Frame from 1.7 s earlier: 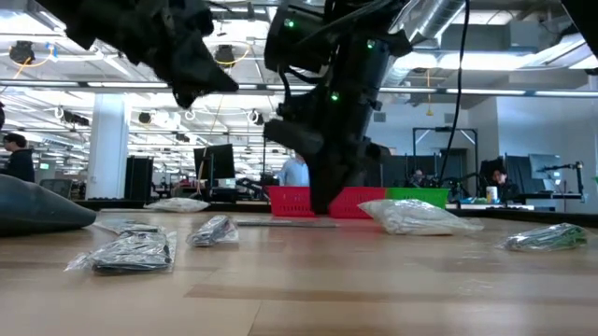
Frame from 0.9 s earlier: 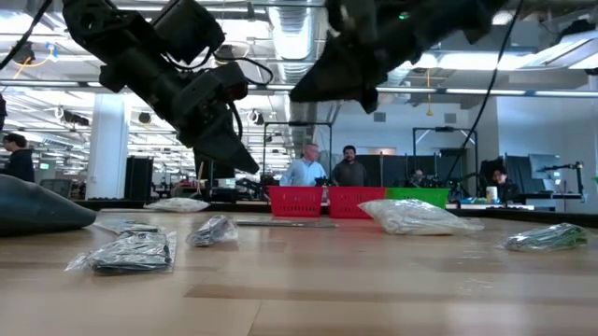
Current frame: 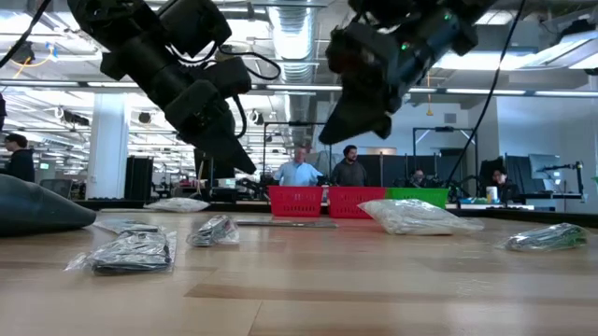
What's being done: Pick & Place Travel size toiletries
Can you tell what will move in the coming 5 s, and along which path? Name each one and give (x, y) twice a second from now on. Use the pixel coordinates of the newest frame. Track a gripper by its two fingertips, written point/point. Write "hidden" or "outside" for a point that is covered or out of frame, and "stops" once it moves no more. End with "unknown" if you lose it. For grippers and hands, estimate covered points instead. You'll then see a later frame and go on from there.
robot's left gripper: (254, 171)/(254, 171) (264, 209)/(264, 209) (266, 221)/(266, 221) (264, 208)/(264, 208) (259, 215)/(259, 215) (260, 218)/(260, 218) (261, 217)/(261, 217) (269, 210)/(269, 210) (261, 218)/(261, 218) (260, 236)/(260, 236) (260, 236)/(260, 236)
robot's right gripper: (321, 143)/(321, 144) (310, 163)/(310, 163) (320, 173)/(321, 173) (322, 175)/(324, 176) (321, 174)/(323, 175) (321, 175)/(325, 175) (313, 210)/(319, 202) (311, 204)/(316, 195) (309, 203)/(315, 194) (309, 206)/(315, 197) (323, 212)/(327, 198)

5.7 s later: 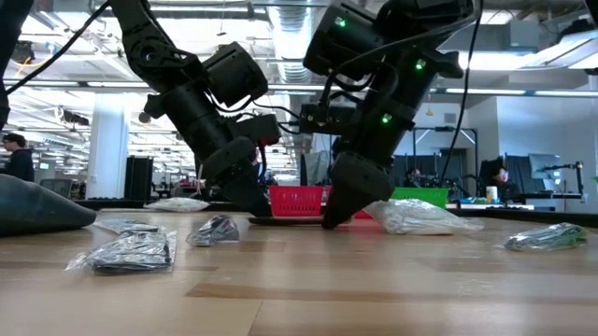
flat dark wrapped comb: (300, 220) (301, 218) (301, 218) (300, 213) (316, 182) (331, 151) (351, 136) (346, 176) hidden hidden hidden
robot's left gripper: (260, 236)/(260, 236) (261, 236)/(261, 236) (261, 236)/(261, 236) (266, 210)/(266, 210) (244, 125)/(245, 125) (243, 115)/(243, 115) stops
robot's right gripper: (327, 230)/(330, 214) (323, 220)/(327, 208) (322, 225)/(325, 218) (322, 220)/(323, 219) (329, 194)/(329, 194) (323, 131)/(323, 131) (356, 140)/(356, 140) (351, 184)/(351, 184) (346, 182)/(351, 183) (338, 166)/(349, 167) (327, 119)/(336, 123)

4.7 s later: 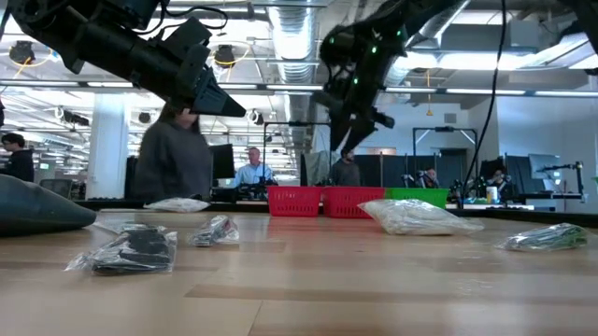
robot's left gripper: (245, 112)/(245, 112) (244, 112)/(245, 112) (247, 110)/(247, 109) (252, 99)/(252, 99) (240, 113)/(240, 113) (235, 114)/(235, 114) (218, 151)/(218, 151) (205, 175)/(205, 175) (240, 177)/(241, 177) (261, 132)/(262, 131) (232, 64)/(234, 63)
robot's right gripper: (333, 149)/(344, 151) (323, 101)/(331, 106) (338, 73)/(344, 81) (386, 82)/(389, 87) (428, 115)/(430, 115) (415, 97)/(417, 96) (417, 95)/(418, 94) (417, 94)/(419, 92) (421, 107)/(423, 106) (419, 105)/(421, 103) (409, 95)/(411, 95)

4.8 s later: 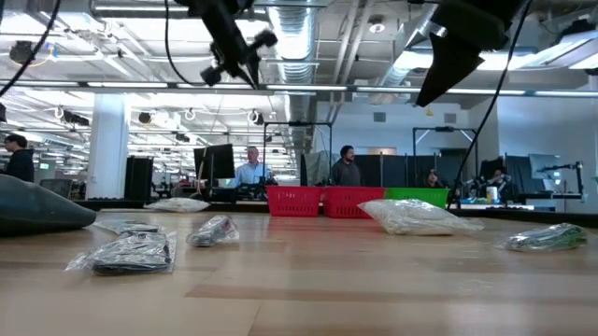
robot's left gripper: (252, 85)/(253, 84) (229, 131)/(230, 130) (219, 174)/(220, 173) (204, 182)/(205, 181) (199, 200)/(200, 200) (199, 211)/(201, 211) (210, 214)/(211, 213) (223, 213)/(225, 213) (242, 158)/(244, 158) (247, 107)/(249, 106) (232, 115)/(233, 114)
robot's right gripper: (417, 104)/(419, 103) (401, 92)/(403, 91) (398, 98)/(400, 97) (383, 102)/(385, 102) (383, 101)/(385, 102) (383, 102)/(385, 102) (383, 102)/(385, 102) (384, 100)/(386, 100) (382, 99)/(384, 98) (384, 98)/(386, 98) (380, 96)/(381, 96)

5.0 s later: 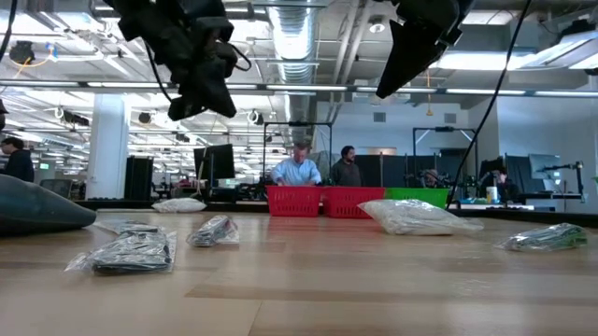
robot's left gripper: (232, 115)/(233, 114) (160, 99)/(159, 96) outside outside outside outside stops

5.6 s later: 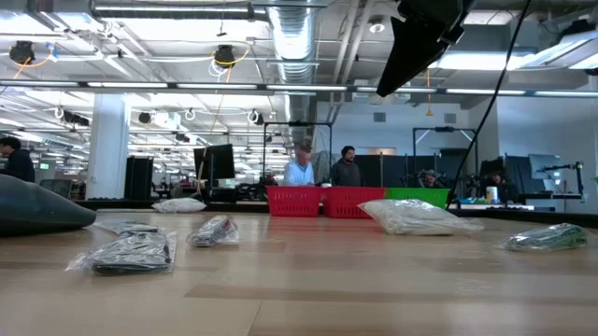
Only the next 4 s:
robot's right gripper: (380, 95)/(381, 95) (380, 94)/(382, 94) (380, 94)/(382, 94) (381, 94)/(382, 94) (381, 94)/(382, 94) (381, 94)/(382, 94) (381, 94)/(382, 95) (391, 112)/(392, 111) (387, 110)/(388, 110)

